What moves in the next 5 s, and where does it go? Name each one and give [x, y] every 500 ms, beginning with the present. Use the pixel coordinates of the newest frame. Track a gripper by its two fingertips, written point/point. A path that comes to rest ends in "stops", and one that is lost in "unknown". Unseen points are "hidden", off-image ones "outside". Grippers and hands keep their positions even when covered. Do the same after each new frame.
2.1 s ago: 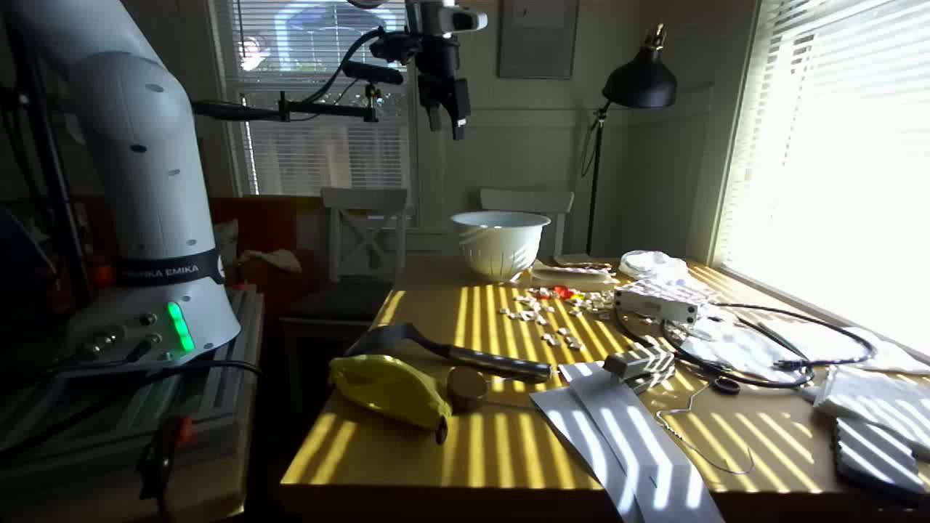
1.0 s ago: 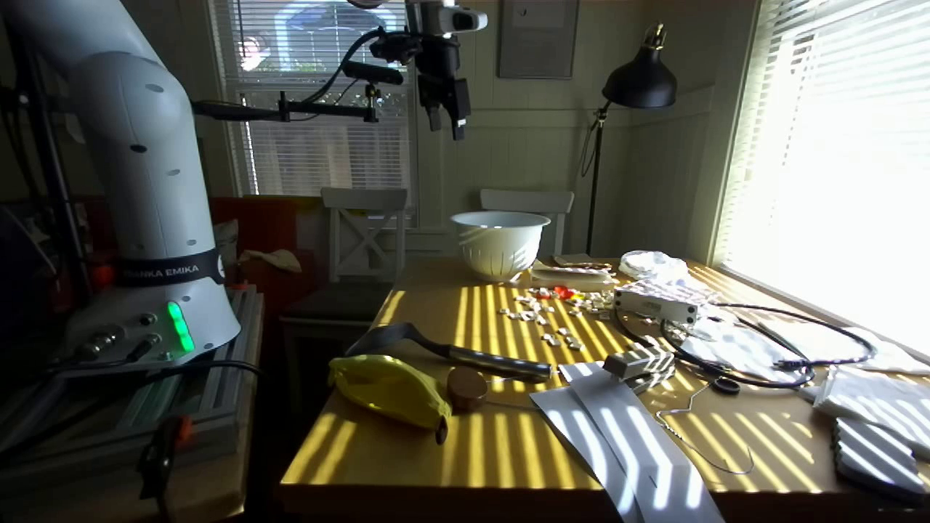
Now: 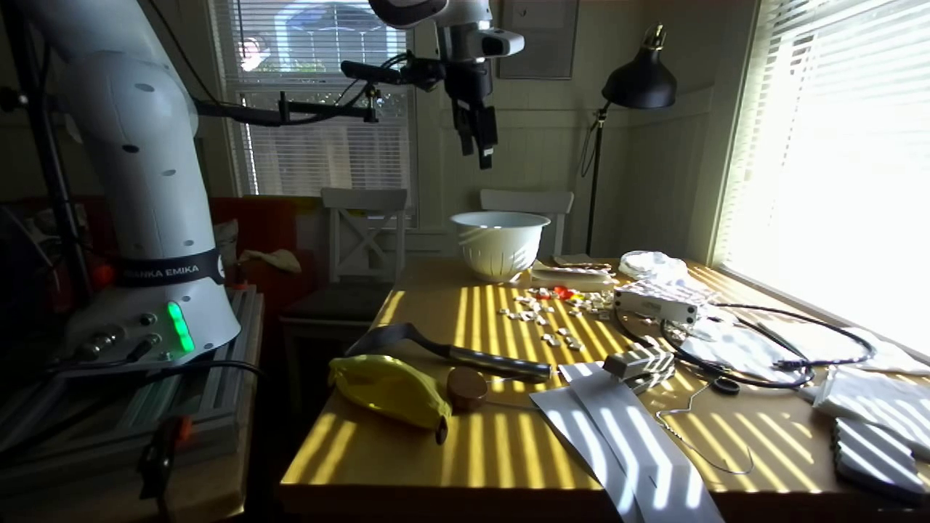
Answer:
yellow banana-shaped pouch: [391, 392] [391, 392] [391, 392] [391, 392] [391, 392] [391, 392] [391, 392] [392, 391] [395, 387] [403, 381] [471, 333]
round brown wooden yo-yo: [466, 388] [466, 388] [466, 388] [466, 388] [466, 388] [466, 388] [466, 388] [467, 388] [468, 388] [472, 389] [511, 397]
gripper: [486, 167]/[470, 155] [511, 191]/[499, 172] [494, 206]/[499, 187] [421, 270]/[455, 248] [397, 305]/[455, 281] [359, 351]/[421, 329] [371, 373]/[425, 351] [396, 377]/[418, 366] [406, 374]/[408, 373] [415, 372]/[417, 372] [488, 320]/[489, 319]

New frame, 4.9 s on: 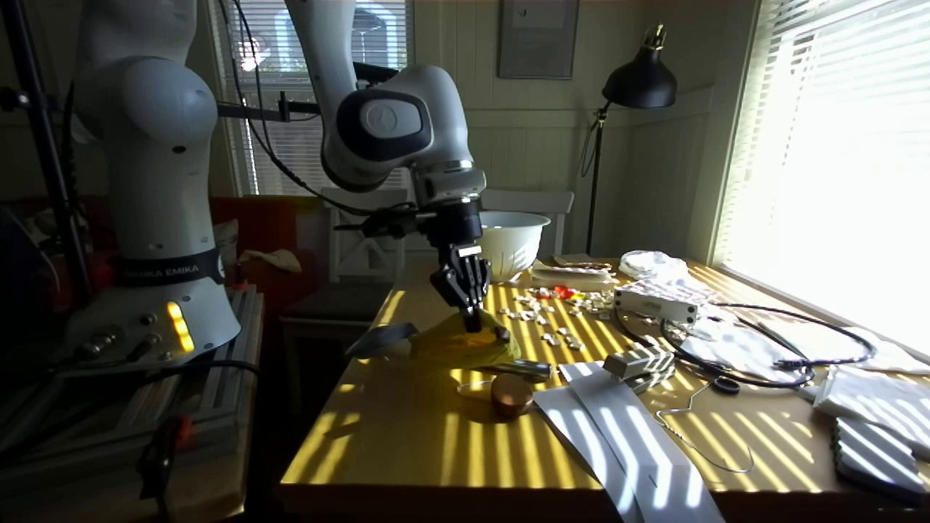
yellow banana-shaped pouch: [464, 343] [517, 271] [490, 236] [486, 225] [497, 231] [509, 242] [561, 253] [592, 253] [618, 264] [644, 279] [639, 301]
gripper: [477, 330]/[478, 330] [523, 260]/[523, 260] [486, 234]/[486, 234] [485, 214]/[485, 214] [486, 215]/[485, 215] [499, 232]/[498, 232] [552, 249]/[551, 249] [580, 248]/[578, 248] [628, 250]/[626, 251] [644, 269]/[643, 270] [625, 294]/[623, 295]

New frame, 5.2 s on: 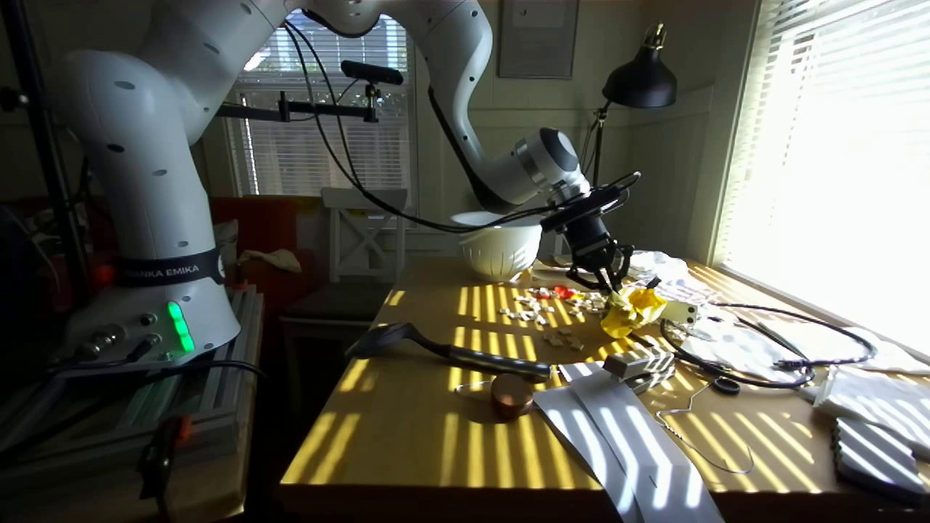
gripper: [622, 304]/[620, 305] [623, 286]/[596, 295] [603, 247]/[559, 257] [598, 260]/[555, 260] [598, 268]/[561, 263] [607, 290]/[574, 279] [600, 295]/[567, 283] [598, 305]/[563, 296] stops

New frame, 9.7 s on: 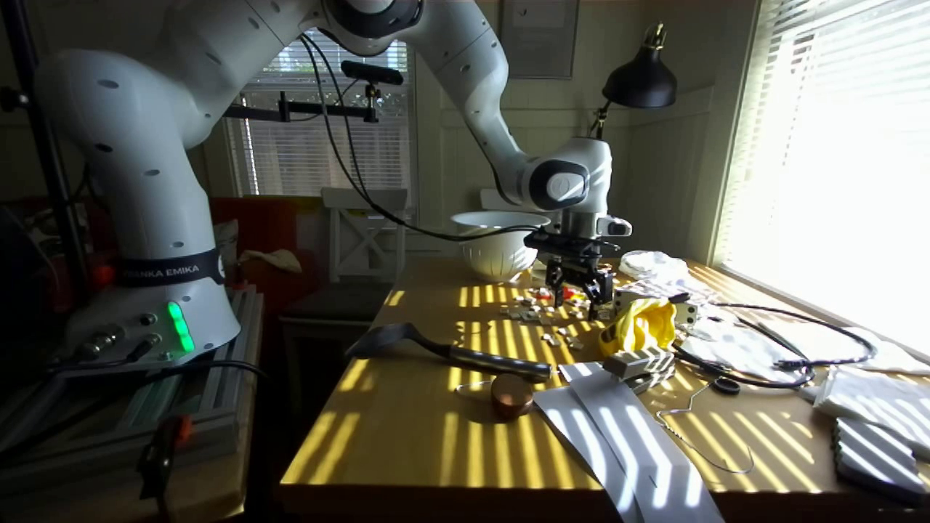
gripper: [591, 319]/[561, 308] [585, 317]/[571, 311] [575, 316]/[567, 313] [595, 298]/[588, 296] [618, 297]/[612, 293] [638, 298]/[632, 292] [627, 303]/[621, 297] [647, 296]/[642, 290] [656, 299]/[651, 292] [655, 305]/[650, 298] [654, 311]/[650, 303]

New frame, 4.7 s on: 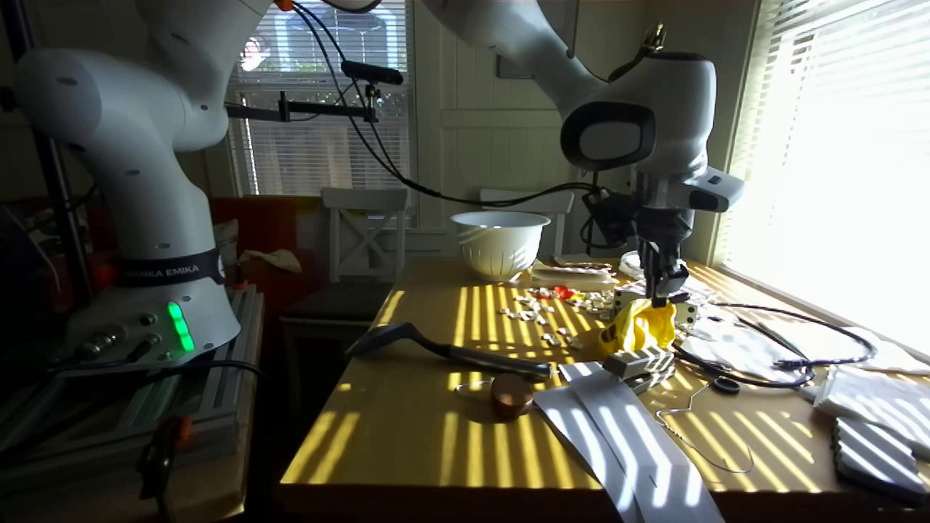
yellow banana-shaped pouch: [639, 328] [639, 328] [634, 329] [616, 331] [595, 335] stops
gripper: [658, 307]/[653, 300] [652, 314]/[647, 307] [644, 324]/[640, 316] [616, 321]/[613, 313] [604, 328]/[596, 309] [656, 322]/[633, 297] [684, 321]/[645, 305] [686, 317]/[646, 303] [655, 300]/[612, 295] [636, 277]/[593, 282] [641, 266]/[600, 277]

